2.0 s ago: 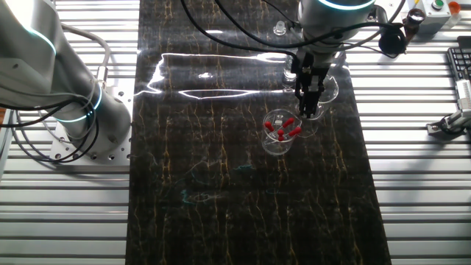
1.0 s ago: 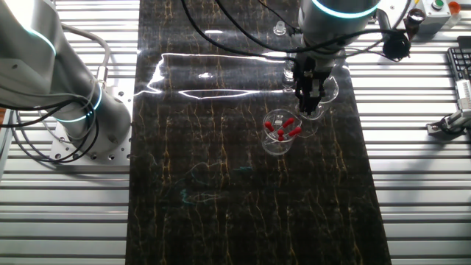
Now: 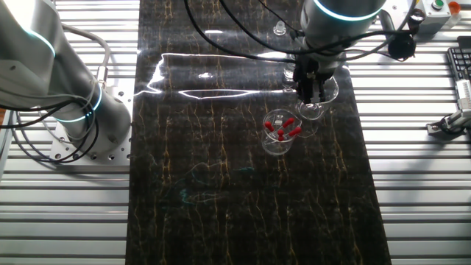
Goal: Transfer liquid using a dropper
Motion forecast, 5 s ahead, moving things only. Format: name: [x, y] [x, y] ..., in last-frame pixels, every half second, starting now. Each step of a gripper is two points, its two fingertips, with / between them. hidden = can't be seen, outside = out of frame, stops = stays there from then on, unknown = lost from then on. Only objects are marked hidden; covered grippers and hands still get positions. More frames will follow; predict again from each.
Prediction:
gripper: [299, 98]/[299, 98] [297, 102]/[298, 103] [288, 108]/[292, 121] [284, 114]/[289, 130] [279, 119]/[284, 134] [276, 121]/[281, 136] [277, 125]/[280, 132] [277, 125]/[280, 132] [278, 128]/[278, 129] [279, 126]/[279, 127] [279, 121]/[280, 122]

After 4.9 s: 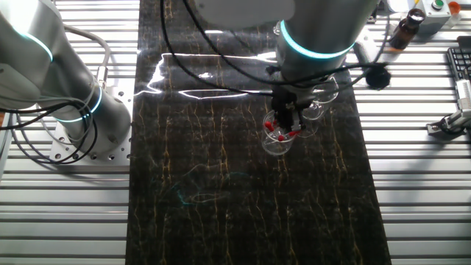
glass dropper with red bulb: [277, 131] [277, 126] [279, 120] [283, 109] [289, 98] [295, 85] [301, 73] [303, 63] stops
gripper: [279, 122]/[279, 123] [279, 118]/[279, 119] [281, 111]/[281, 112] [287, 102]/[287, 102] [290, 90]/[291, 91] [299, 79]/[299, 79] [305, 64]/[305, 64] [305, 57]/[305, 58] stops

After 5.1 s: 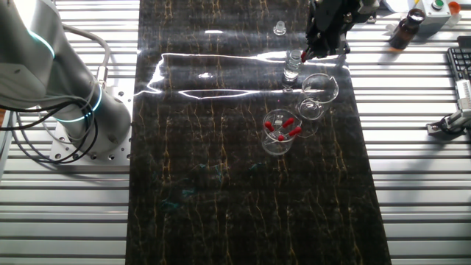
glass dropper with red bulb: [303, 63] [301, 50] [300, 43] [300, 43] [301, 43] [300, 46] [299, 50] [298, 53] [297, 54] [296, 56] [294, 59]
gripper: [305, 58]/[305, 59] [304, 42]/[304, 42] [303, 35]/[304, 36] [303, 36]/[303, 36] [304, 37]/[304, 38] [304, 41]/[304, 41] [302, 47]/[302, 48] [301, 49]/[301, 50] [300, 50]/[301, 50] stops

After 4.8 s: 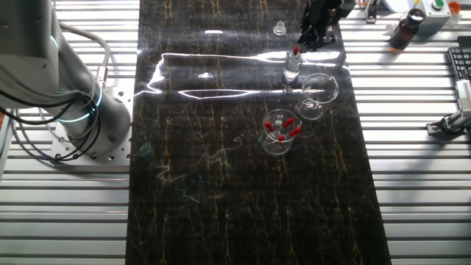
glass dropper with red bulb: [294, 59] [294, 59] [295, 59] [294, 58] [293, 57] [292, 57] [292, 57] [294, 50] [295, 41] [297, 36] [303, 40]
gripper: [300, 47]/[302, 53] [297, 48]/[299, 55] [295, 49]/[296, 56] [293, 51]/[295, 58] [291, 52]/[293, 58] [292, 53]/[293, 58] [292, 54]/[293, 56] [294, 46]/[295, 48] [294, 35]/[295, 37] [295, 36]/[296, 38] [303, 40]/[304, 43]

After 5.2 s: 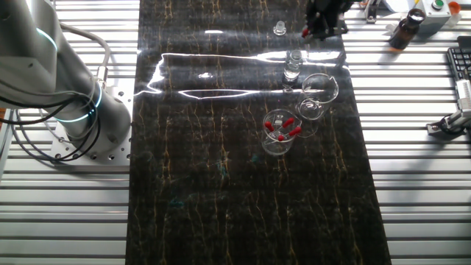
glass dropper with red bulb: [306, 42] [312, 55] [318, 68] [322, 79] [318, 83] [314, 87] [309, 92] [308, 97] stops
gripper: [307, 42]/[307, 44] [320, 55]/[321, 57] [325, 70]/[326, 73] [319, 81]/[320, 83] [311, 86]/[312, 88] [309, 88]/[310, 91] [309, 89]/[310, 91] [307, 88]/[310, 94] [304, 90]/[307, 97] stops

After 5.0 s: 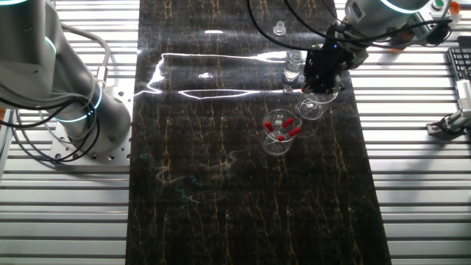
glass dropper with red bulb: [307, 96] [307, 96] [309, 91] [311, 85] [309, 82] [291, 88] [270, 101] [272, 112] [273, 120] [275, 124] [278, 124]
gripper: [304, 92]/[305, 94] [306, 92]/[306, 93] [308, 89]/[308, 90] [310, 80]/[310, 81] [305, 78]/[306, 79] [280, 87]/[280, 88] [265, 100]/[266, 101] [268, 110]/[269, 111] [270, 117]/[270, 118] [273, 120]/[273, 121] [277, 119]/[277, 120]

